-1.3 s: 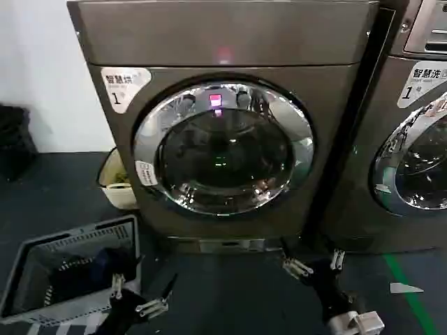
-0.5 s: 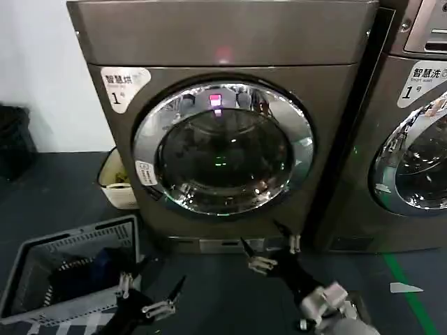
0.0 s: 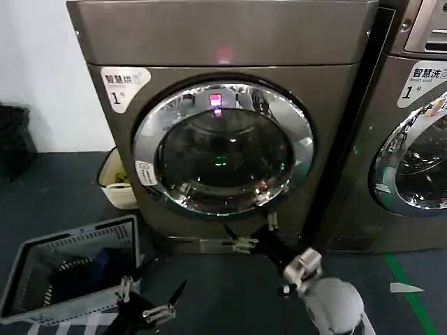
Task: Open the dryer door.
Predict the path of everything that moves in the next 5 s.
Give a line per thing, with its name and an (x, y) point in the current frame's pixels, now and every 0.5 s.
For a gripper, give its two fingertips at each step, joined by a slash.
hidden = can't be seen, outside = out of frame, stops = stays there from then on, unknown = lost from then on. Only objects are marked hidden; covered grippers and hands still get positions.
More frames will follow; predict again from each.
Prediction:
round dryer door with chrome rim: (223, 149) (223, 149) (223, 149) (223, 149) (223, 149) (223, 149) (222, 150) (216, 156) (213, 163) (213, 170) (216, 179)
robot's left gripper: (160, 260)/(187, 276) (158, 259)/(185, 274) (156, 259)/(183, 274) (156, 259)/(183, 274) (154, 258)/(181, 273) (154, 258)/(181, 273) (152, 257)/(180, 272) (142, 252)/(169, 266) (122, 250)/(149, 262) (102, 232)/(129, 242) (105, 208)/(130, 218)
robot's right gripper: (217, 211)/(239, 195) (183, 201)/(204, 183) (165, 192)/(185, 174) (151, 189)/(170, 170) (141, 187)/(160, 168) (132, 190)/(150, 170) (126, 197)/(142, 175) (123, 224)/(135, 197) (125, 241)/(135, 210) (133, 263)/(139, 229) (145, 279)/(148, 241)

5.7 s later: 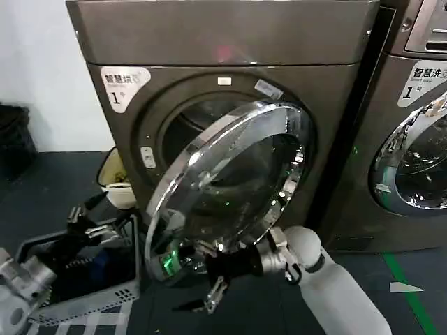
round dryer door with chrome rim: (227, 193) (229, 197) (230, 199) (232, 201) (240, 207) (255, 215) (270, 223) (302, 230) (331, 232) (354, 230) (376, 228)
robot's left gripper: (112, 191)/(134, 203) (130, 188)/(150, 202) (153, 190)/(171, 207) (173, 198)/(189, 217) (184, 204)/(199, 225) (200, 214)/(215, 239) (220, 228)/(234, 257) (244, 246)/(256, 279) (275, 259)/(286, 296) (307, 257)/(318, 293) (337, 246)/(350, 283)
robot's right gripper: (179, 302)/(174, 260) (196, 304)/(190, 263) (220, 290)/(217, 251) (251, 285)/(250, 248) (283, 267)/(288, 235) (336, 244)/(353, 222) outside outside outside outside outside

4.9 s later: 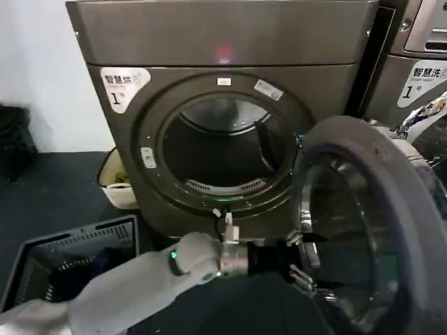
round dryer door with chrome rim: (373, 229) (388, 225) (400, 216) (404, 205) (405, 198) stops
robot's left gripper: (331, 246)/(344, 282) (362, 255)/(374, 294) (392, 251)/(407, 290) (408, 245)/(422, 284) (417, 232)/(434, 269) (419, 223)/(438, 259) (417, 221)/(436, 256) (400, 230)/(415, 267) (366, 227)/(377, 264) (302, 223)/(307, 259) (222, 221)/(222, 250)

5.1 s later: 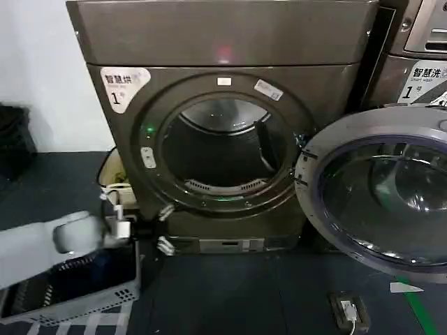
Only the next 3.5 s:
robot's left gripper: (209, 219)/(210, 248) (160, 213)/(163, 238) (130, 224)/(133, 248) (112, 243)/(115, 268) (83, 260)/(87, 285) (72, 258)/(75, 282) (65, 258)/(68, 283) (55, 260)/(57, 286)

